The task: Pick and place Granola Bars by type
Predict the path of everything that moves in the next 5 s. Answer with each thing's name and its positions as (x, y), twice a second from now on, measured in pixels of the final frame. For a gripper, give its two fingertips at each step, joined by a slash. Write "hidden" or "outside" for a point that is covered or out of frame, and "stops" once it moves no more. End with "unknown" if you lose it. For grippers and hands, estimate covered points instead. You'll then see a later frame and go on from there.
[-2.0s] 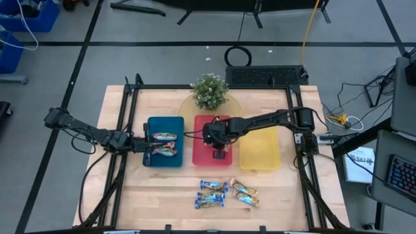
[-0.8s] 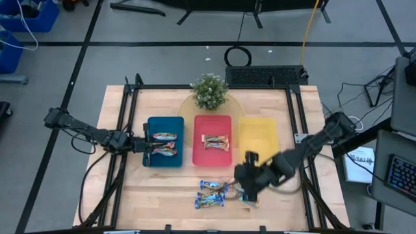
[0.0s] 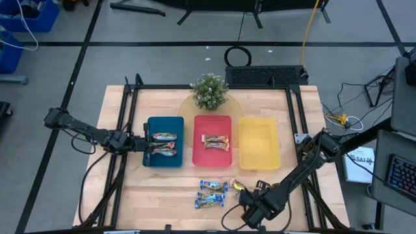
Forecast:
tan granola bar: (247, 198) (247, 198) (246, 199) (239, 188) (224, 161) (212, 141) stops
robot's right gripper: (252, 208)/(254, 200) (250, 209)/(252, 201) (250, 206)/(252, 200) (238, 210)/(238, 208) (213, 154)/(214, 152) (216, 143)/(216, 141) (218, 146)/(218, 141) (227, 156)/(229, 148) (244, 190)/(248, 181) (247, 191)/(251, 182) (247, 191)/(251, 184)

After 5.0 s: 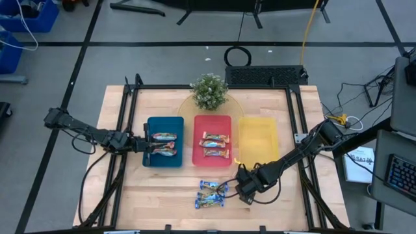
tan granola bar: hidden hidden (224, 178) (213, 142) (213, 148) stops
robot's left gripper: (168, 143)/(168, 144) (168, 143)/(168, 144) (168, 143)/(168, 144) (168, 143)/(168, 144) (168, 143)/(168, 144) (168, 143)/(168, 144) (168, 143)/(168, 144) (167, 142)/(167, 143) (169, 144)/(169, 145) (202, 166)/(202, 167) (216, 183)/(214, 193)
robot's right gripper: (247, 191)/(251, 184) (242, 191)/(242, 190) (226, 182)/(227, 181) (214, 147)/(215, 146) (216, 151)/(216, 149) (218, 148)/(220, 141) (239, 147)/(239, 146) (250, 143)/(250, 143) (252, 149)/(252, 149) stops

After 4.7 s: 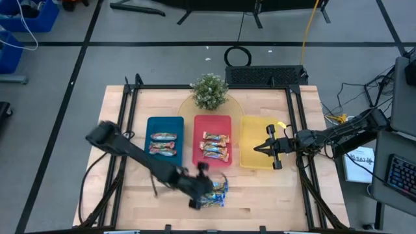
blue granola bar: (214, 186) (214, 186) (214, 185) (214, 185) (222, 186) (246, 171) (252, 150) (256, 148) (260, 145) (260, 152) (259, 155)
robot's left gripper: (214, 186)/(213, 188) (212, 180)/(210, 191) (211, 179)/(210, 187) (209, 182)/(208, 189) (213, 186)/(212, 188) (242, 164)/(241, 166) (249, 146)/(248, 148) (255, 140)/(255, 142) (256, 142)/(255, 144) (256, 139)/(254, 146) (219, 144)/(219, 145)
robot's right gripper: (254, 148)/(254, 148) (254, 148)/(254, 148) (254, 148)/(254, 148) (254, 148)/(254, 148) (254, 148)/(254, 148) (256, 146)/(256, 146) (262, 132)/(262, 132) (261, 132)/(261, 132) stops

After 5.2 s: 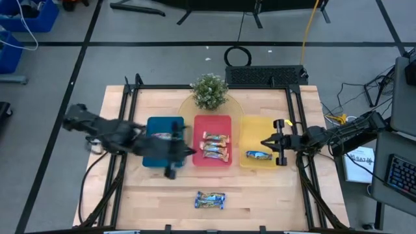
blue granola bar: (209, 204) (209, 204) (209, 204) (209, 204) (209, 205) (210, 206) (211, 213) (205, 212) (233, 156) (249, 143) (259, 137)
robot's left gripper: (197, 149)/(197, 150) (167, 152)/(167, 153) (163, 148)/(163, 149) stops
robot's right gripper: (261, 141)/(261, 141) (256, 147)/(256, 147) (245, 153)/(245, 153) (223, 191)/(223, 190) (214, 210)/(212, 199) (215, 211)/(213, 203) (216, 209)/(215, 204) (212, 209)/(212, 207) (240, 157)/(240, 154) (261, 135)/(261, 134) (264, 136)/(265, 135)

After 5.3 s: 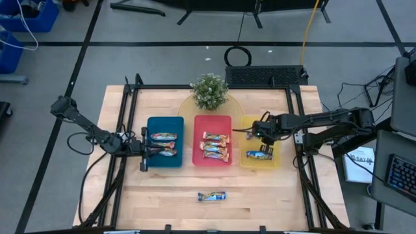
blue granola bar: (212, 196) (212, 196) (212, 196) (212, 196) (212, 196) (216, 194) (238, 148) (253, 136) (255, 141) (255, 145) (254, 147)
robot's left gripper: (165, 148)/(165, 150) (165, 148)/(165, 149) (165, 148)/(165, 150) (165, 148)/(165, 150) (165, 148)/(165, 150) (165, 148)/(165, 150) (165, 148)/(165, 150) (165, 148)/(165, 150) (165, 148)/(165, 150) (165, 148)/(165, 149) (164, 140)/(164, 141)
robot's right gripper: (264, 138)/(264, 136) (267, 138)/(269, 132) (243, 155)/(244, 149) (216, 204)/(215, 191) (216, 201)/(214, 190) (222, 196)/(220, 191) (239, 151)/(239, 149) (258, 136)/(258, 135) (257, 144)/(257, 143) (256, 145)/(257, 139) (257, 135)/(256, 132)

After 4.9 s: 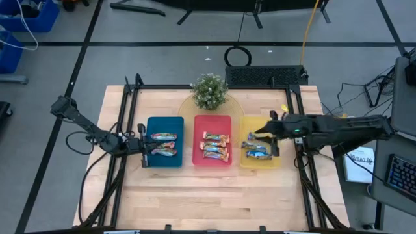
robot's left gripper: (164, 142)/(164, 143) (162, 130)/(162, 131) (156, 133)/(156, 133) (162, 144)/(162, 144) (158, 145)/(158, 145) (159, 139)/(159, 139) (163, 140)/(163, 140) stops
robot's right gripper: (254, 138)/(254, 133) (263, 134)/(263, 134) (261, 141)/(261, 141) stops

